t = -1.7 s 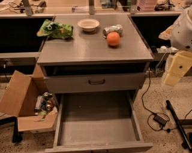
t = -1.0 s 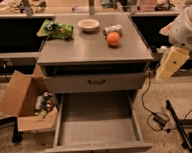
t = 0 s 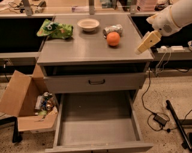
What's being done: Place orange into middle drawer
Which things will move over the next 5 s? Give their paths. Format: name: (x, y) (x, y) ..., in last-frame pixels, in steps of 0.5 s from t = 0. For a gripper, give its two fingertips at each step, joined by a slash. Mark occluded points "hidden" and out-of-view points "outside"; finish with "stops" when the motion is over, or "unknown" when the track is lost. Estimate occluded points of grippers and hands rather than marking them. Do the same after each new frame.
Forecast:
orange: (113, 39) (113, 39) (113, 39) (113, 39) (113, 39) (113, 39) (113, 39) (113, 39) (113, 39) (114, 38) (114, 34)
robot gripper: (137, 53)/(147, 20) (135, 51)/(146, 20) (132, 48)/(145, 20) (127, 46)/(141, 21) (123, 45)/(136, 22) (119, 45)/(132, 24) (115, 45)/(127, 25) (113, 46)/(125, 28) (111, 45)/(121, 30) (110, 43)/(116, 32) (110, 39)/(115, 29)

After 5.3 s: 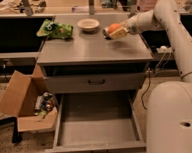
orange: (115, 30) (117, 27) (115, 31) (111, 38) (108, 45) (105, 51) (101, 57) (101, 62) (101, 64) stops
robot gripper: (111, 36)/(116, 25) (113, 33)/(118, 22) (111, 37)/(116, 24) (109, 45)/(112, 31) (106, 53)/(108, 37) (103, 59)/(104, 43) (100, 65)/(101, 48) (100, 71)/(100, 54) (100, 73)/(100, 56) stops

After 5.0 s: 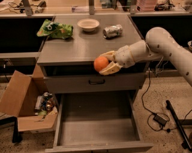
orange: (101, 64) (100, 63) (99, 62) (98, 65) (100, 76) (106, 92) (112, 108) (112, 109) (113, 111) (113, 115) (113, 119)
robot gripper: (100, 73)/(100, 56) (100, 72)/(98, 54) (99, 71)/(96, 53) (99, 74)/(96, 56) (101, 85)/(97, 66) (107, 101)/(103, 83) (112, 117)/(109, 99) (112, 117)/(109, 100) (113, 120)/(111, 103) (113, 123)/(111, 107) (113, 126)/(112, 112)

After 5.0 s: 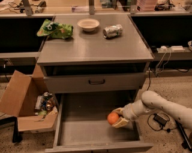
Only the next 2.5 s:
orange: (113, 119) (111, 120) (109, 121) (109, 123) (106, 127) (103, 130)
robot gripper: (113, 126)/(112, 112) (111, 127)/(109, 113) (109, 128)/(108, 115) (110, 129)/(108, 116) (112, 133)/(109, 114) (114, 134)/(110, 111)

